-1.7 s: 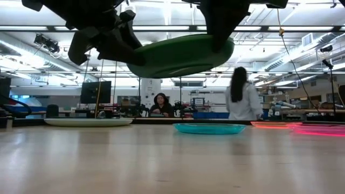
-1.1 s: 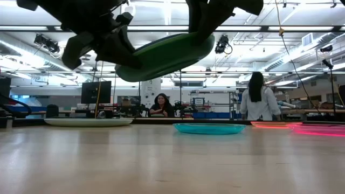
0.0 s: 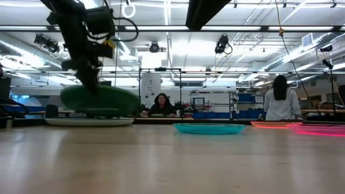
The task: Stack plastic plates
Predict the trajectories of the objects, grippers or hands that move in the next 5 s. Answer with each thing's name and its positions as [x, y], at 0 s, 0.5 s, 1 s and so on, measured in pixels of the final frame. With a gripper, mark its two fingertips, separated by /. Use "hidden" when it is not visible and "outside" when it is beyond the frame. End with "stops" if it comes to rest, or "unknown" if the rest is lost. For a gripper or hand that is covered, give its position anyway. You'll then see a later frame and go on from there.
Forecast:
dark green plate: [100, 101] [95, 91] [91, 96] [94, 107] [92, 114] [90, 115] stops
translucent teal plate: [209, 128] [209, 128] [209, 128] [209, 128] [209, 128] [209, 128] [209, 128] [208, 128] [211, 127] [241, 127] [277, 128]
robot's left gripper: [97, 94]/[97, 94] [96, 78]/[96, 78] [100, 88]/[100, 88] [98, 103]/[98, 103] [93, 112]/[93, 114] [90, 82]/[85, 79] outside outside outside outside outside
robot's right gripper: [196, 28]/[190, 27] [196, 30]/[190, 29] [198, 25]/[194, 25] [197, 22]/[192, 23] [190, 28]/[189, 30] [201, 96]/[200, 91] [196, 119]/[195, 113] [214, 134]/[211, 126] [222, 135]/[221, 134] [275, 92]/[275, 92] [330, 117]/[330, 117]

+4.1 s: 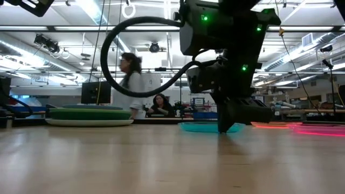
translucent teal plate: [212, 127] [248, 127] [284, 128] [320, 128] [318, 128] [296, 102] [281, 94] [277, 107] [276, 119] [276, 123] [271, 122]
translucent pink plate: [322, 130] [322, 130] [322, 130] [322, 130] [320, 129] [297, 103] [281, 95] [277, 108] [276, 120] [276, 124] [271, 123]
robot's right gripper: [222, 134]/[222, 134] [294, 91]/[294, 91] [331, 122]/[331, 122] [337, 127]/[335, 119] [341, 139]/[341, 131] [304, 110]/[304, 110] [270, 108]/[270, 108] [269, 116]/[269, 115] [267, 120]/[268, 118] [262, 122]/[265, 118] [271, 131]/[273, 128]

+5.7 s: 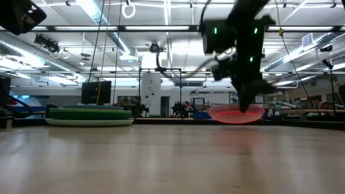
translucent teal plate: [236, 113] [216, 105] [213, 120] [201, 125] [195, 127] stops
translucent pink plate: [236, 113] [216, 105] [213, 121] [201, 126] [195, 128] stops
translucent orange plate: [236, 114] [216, 106] [213, 122] [201, 127] [195, 129] stops
translucent green plate: hidden hidden hidden hidden hidden hidden hidden hidden hidden [38, 111] [100, 111]
robot's left gripper: [20, 31]/outside outside outside outside outside outside outside outside outside [64, 77]/[64, 76] [129, 83]/[129, 83]
robot's right gripper: [242, 112]/[242, 112] [235, 101]/[235, 101] [231, 126]/[231, 126] [218, 127]/[216, 125] [215, 131]/[208, 123] [214, 131]/[207, 123] [214, 131]/[207, 123] [211, 117]/[205, 108] [205, 66]/[202, 61] [231, 84]/[225, 78] [261, 104]/[252, 95]

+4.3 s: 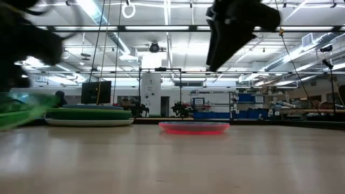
translucent teal plate: [194, 127] [194, 127] [194, 127] [194, 127] [194, 127] [194, 127] [194, 127] [195, 127] [192, 125] [165, 112] [124, 92]
translucent pink plate: [194, 127] [194, 127] [194, 127] [194, 127] [194, 127] [194, 127] [194, 127] [195, 127] [192, 125] [165, 112] [124, 92]
translucent orange plate: [194, 128] [194, 128] [194, 128] [194, 128] [194, 128] [194, 128] [194, 128] [195, 128] [192, 127] [164, 113] [123, 93]
translucent green plate: [13, 110] [75, 111] [136, 112] [198, 112] [194, 126] [194, 126] [194, 126] [195, 126] [193, 124] [166, 110] [124, 91]
robot's left gripper: outside [106, 79]/[106, 79] [157, 82]/[157, 82] [167, 102]/[169, 101] [156, 97]/[165, 91] [156, 112]/[168, 104] [159, 123]/[172, 116] [161, 129]/[172, 124] [167, 127]/[168, 127] [141, 101]/[141, 101] [111, 80]/[111, 80]
robot's right gripper: [211, 69]/[209, 65] [257, 101]/[248, 93] [281, 111]/[266, 100] [295, 112]/[279, 100] [271, 114]/[262, 103] [270, 115]/[261, 105] [274, 115]/[264, 105] [286, 116]/[274, 105] [289, 115]/[277, 104] [307, 115]/[292, 104] [320, 120]/[304, 110]

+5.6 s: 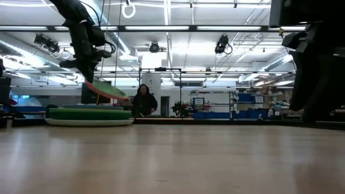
translucent teal plate: [107, 90] [100, 96] [94, 101] [94, 101] hidden hidden hidden hidden hidden hidden hidden
translucent pink plate: [107, 91] [99, 97] [93, 101] [93, 101] hidden hidden hidden hidden hidden hidden hidden
translucent orange plate: [106, 92] [99, 97] [93, 102] [93, 102] hidden hidden hidden hidden hidden hidden hidden
translucent green plate: [107, 89] [100, 95] [95, 100] [95, 100] hidden hidden hidden hidden hidden hidden hidden
robot's left gripper: [91, 81]/[92, 81] [87, 83]/[87, 83] [81, 91]/[82, 91] [79, 90]/[81, 91] [76, 88]/[83, 90] [102, 68]/[107, 69] [128, 59]/[131, 57] [134, 45]/[132, 37] outside [139, 22]/[137, 13] [121, 19]/[119, 13]
robot's right gripper: [309, 121]/[297, 112] [317, 125]/[303, 115] [341, 124]/[321, 115] [338, 121]/[319, 112] outside/[323, 109] [294, 103]/[279, 94] [202, 86]/[197, 79] [187, 53]/[183, 52] [176, 14]/[178, 19] [206, 7]/[207, 12] [232, 17]/[233, 22]

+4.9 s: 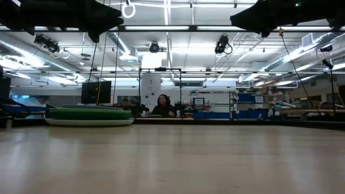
robot's left gripper: [124, 21]/[122, 14] [110, 11]/[105, 3] [90, 18]/[83, 10] [87, 21]/[80, 13] [86, 18]/[79, 9] [90, 36]/[84, 30] [89, 42]/[83, 36] [78, 41]/[77, 41] [74, 47]/[73, 46] stops
robot's right gripper: [230, 17]/[230, 22] [239, 27]/[239, 31] [254, 36]/[254, 37] [260, 44]/[260, 44] [266, 47]/[266, 47] [268, 47]/[267, 47] [267, 47]/[266, 47] [272, 42]/[272, 43] stops

